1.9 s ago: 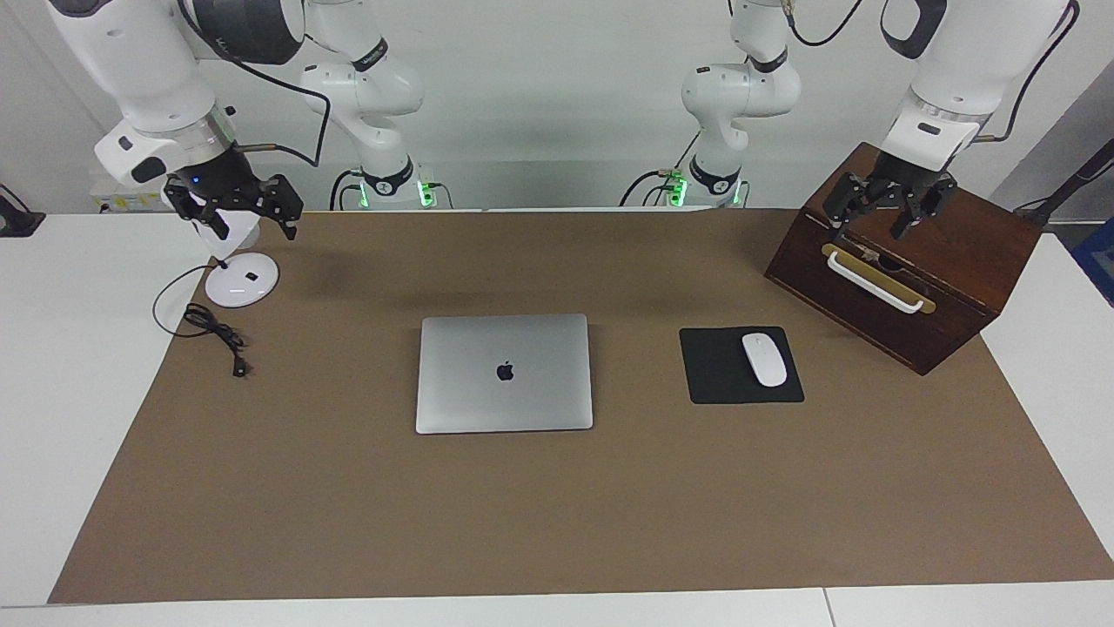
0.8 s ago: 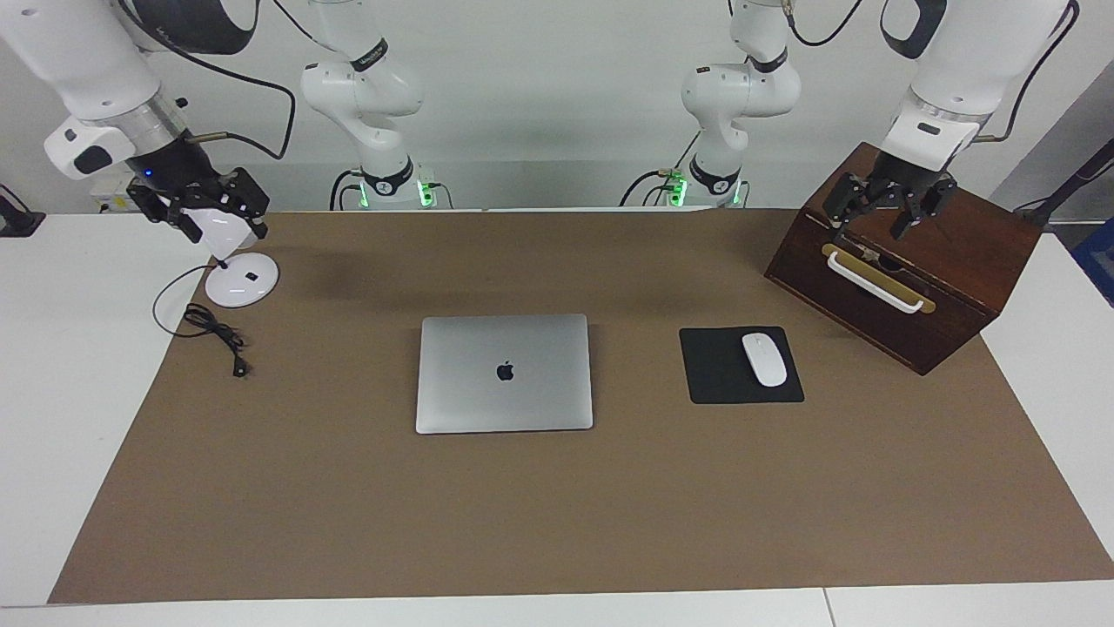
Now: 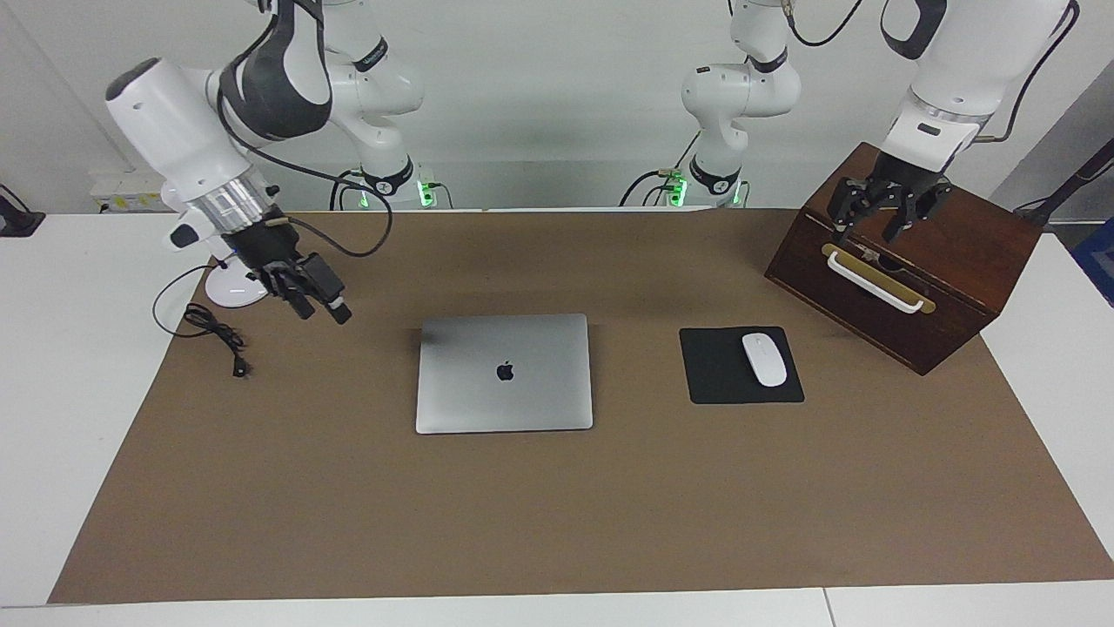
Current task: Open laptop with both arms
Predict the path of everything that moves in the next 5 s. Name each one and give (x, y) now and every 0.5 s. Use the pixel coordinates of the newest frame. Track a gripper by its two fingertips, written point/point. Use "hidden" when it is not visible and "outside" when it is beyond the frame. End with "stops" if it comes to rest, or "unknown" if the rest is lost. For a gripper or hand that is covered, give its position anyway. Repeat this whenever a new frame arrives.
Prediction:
robot's left gripper: (842, 238)/(890, 235) (864, 243)/(865, 243) (821, 277)/(821, 277) (735, 286)/(736, 286) (664, 299)/(665, 299) (621, 318)/(621, 318) (595, 328)/(595, 328) (586, 333)/(586, 333) (581, 340)/(581, 340) stops
robot's right gripper: (313, 316)/(347, 320) (437, 312)/(455, 324) (472, 288)/(485, 302) (478, 277)/(490, 294) (481, 295)/(493, 311) (485, 299)/(497, 315) (482, 306)/(496, 322) (480, 314)/(493, 330) (482, 321)/(495, 336) (486, 329)/(499, 343) (506, 341)/(523, 348)

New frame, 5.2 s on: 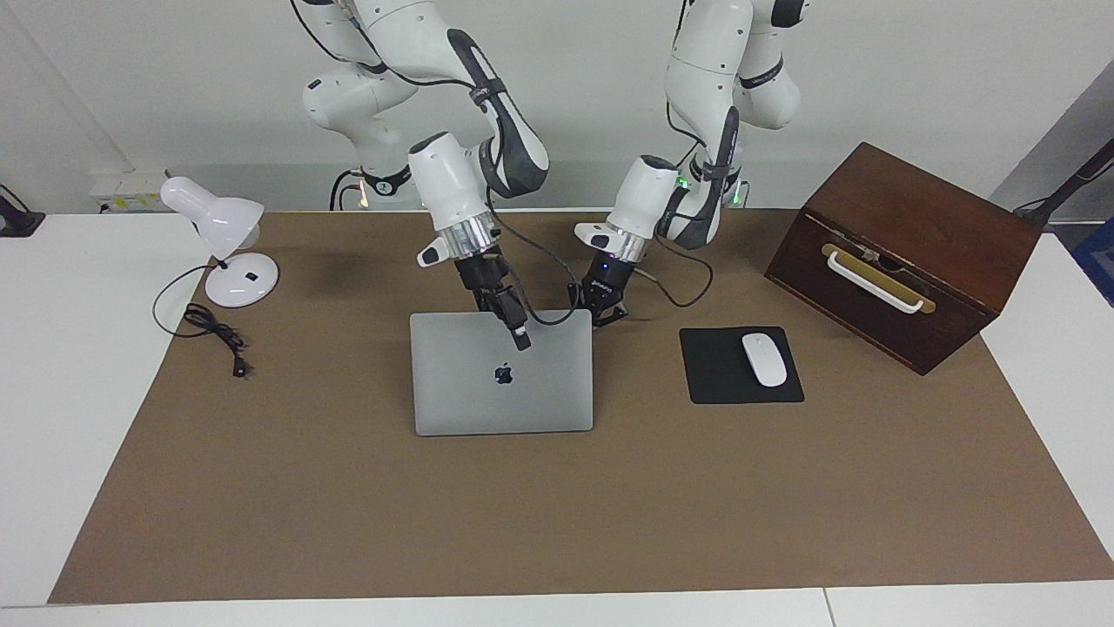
robot's left gripper: (579, 340)/(580, 340) (579, 340)/(580, 340) (579, 340)/(580, 340) (579, 340)/(580, 340) (579, 340)/(580, 341) (585, 342)/(585, 343) (618, 325)/(619, 325) (690, 291)/(691, 291) (764, 263)/(774, 265) (813, 246)/(865, 247) (856, 241)/(910, 238)
robot's right gripper: (502, 346)/(522, 352) (475, 376)/(494, 380) (458, 395)/(477, 400) (486, 377)/(503, 380) (452, 346)/(481, 328) (252, 372)/(312, 349) (187, 329)/(260, 311) (188, 282)/(261, 273) (181, 238)/(253, 239) (196, 235)/(263, 238) (196, 235)/(262, 238)

